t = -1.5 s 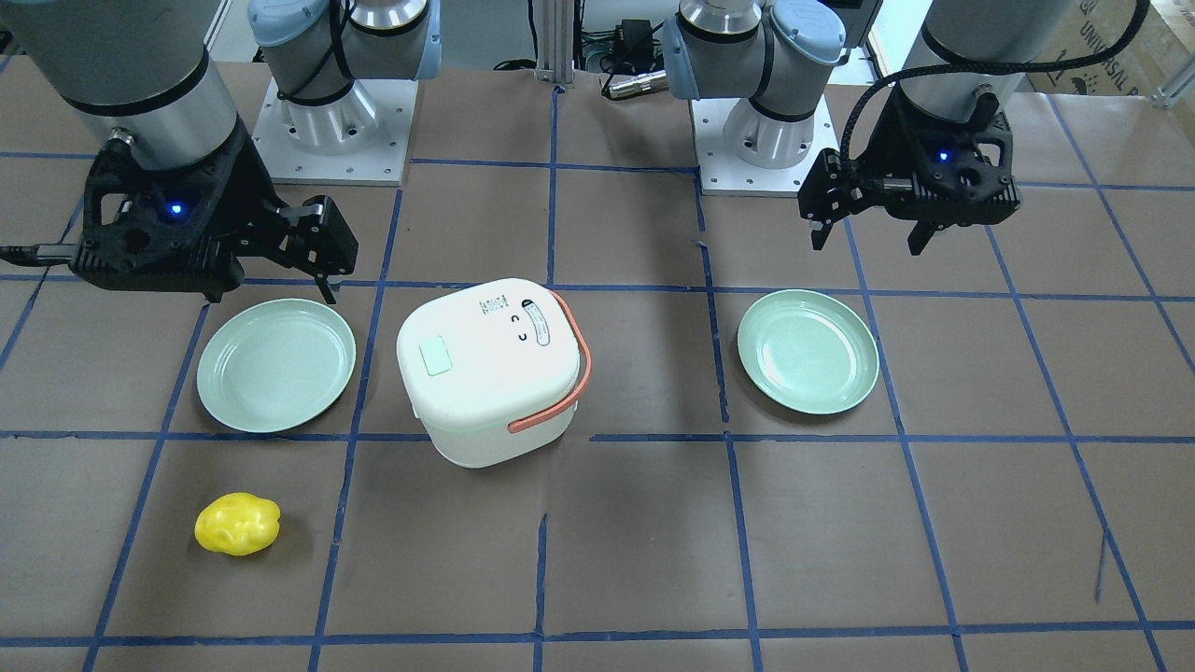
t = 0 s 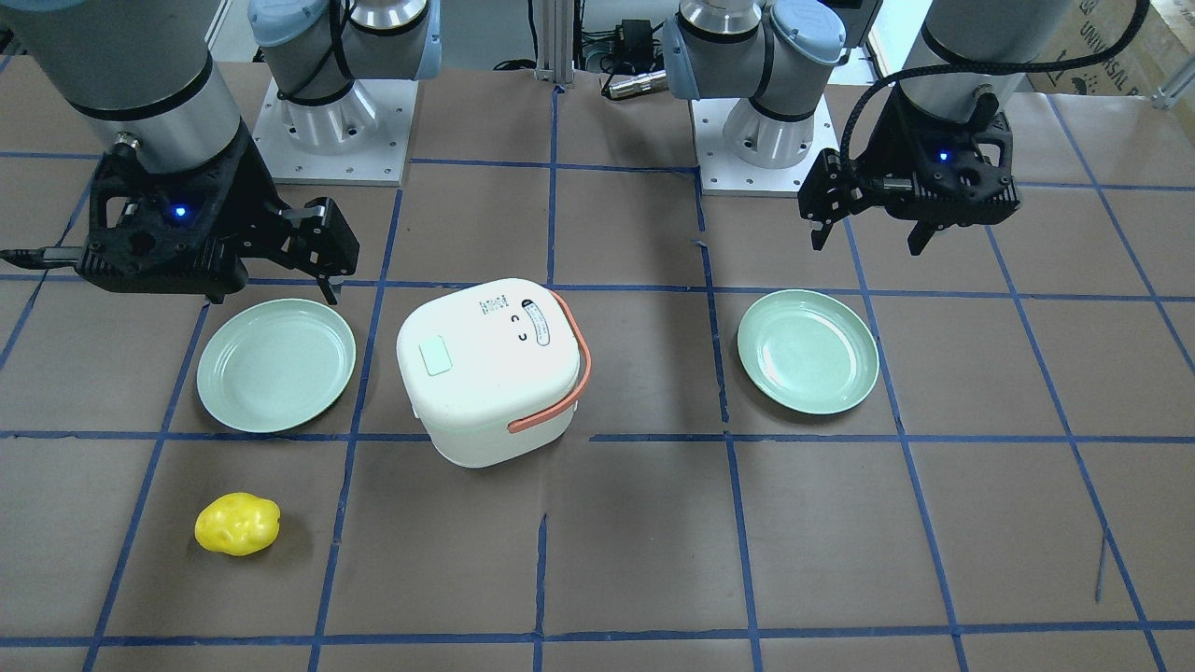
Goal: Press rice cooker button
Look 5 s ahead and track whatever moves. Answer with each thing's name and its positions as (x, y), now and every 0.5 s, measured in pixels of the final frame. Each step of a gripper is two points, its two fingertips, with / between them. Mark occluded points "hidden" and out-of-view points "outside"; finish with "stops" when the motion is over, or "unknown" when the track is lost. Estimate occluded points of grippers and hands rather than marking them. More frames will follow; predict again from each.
robot's right gripper: (330, 297)/(225, 294) (332, 297)/(227, 295) (333, 297)/(228, 295) (333, 297)/(229, 294) (335, 295)/(231, 293) (333, 286)/(228, 284) (337, 264)/(234, 263) (340, 272)/(243, 257) (404, 283)/(314, 272) (438, 312)/(376, 316) (415, 339)/(415, 339)

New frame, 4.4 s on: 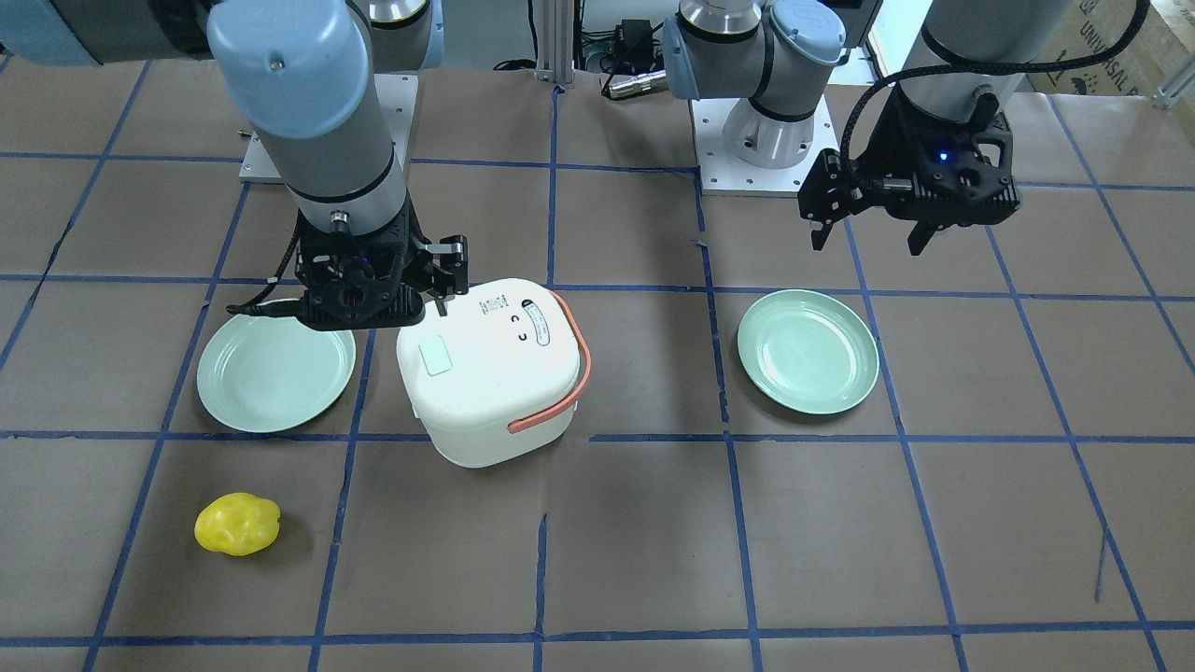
white rice cooker lid: (487, 345) (487, 345) (487, 345) (487, 345) (487, 345) (488, 344) (491, 340) (494, 335) (513, 317) (537, 294) (555, 278)
robot's right gripper: (439, 310)/(371, 313) (415, 338)/(414, 339) (418, 348)/(417, 348) (428, 353)/(427, 353) (429, 362)/(429, 363) (430, 364)/(429, 364) (430, 365)/(430, 365) (421, 353)/(421, 353) (353, 318)/(290, 322) (304, 293)/(199, 291) (305, 292)/(202, 290)

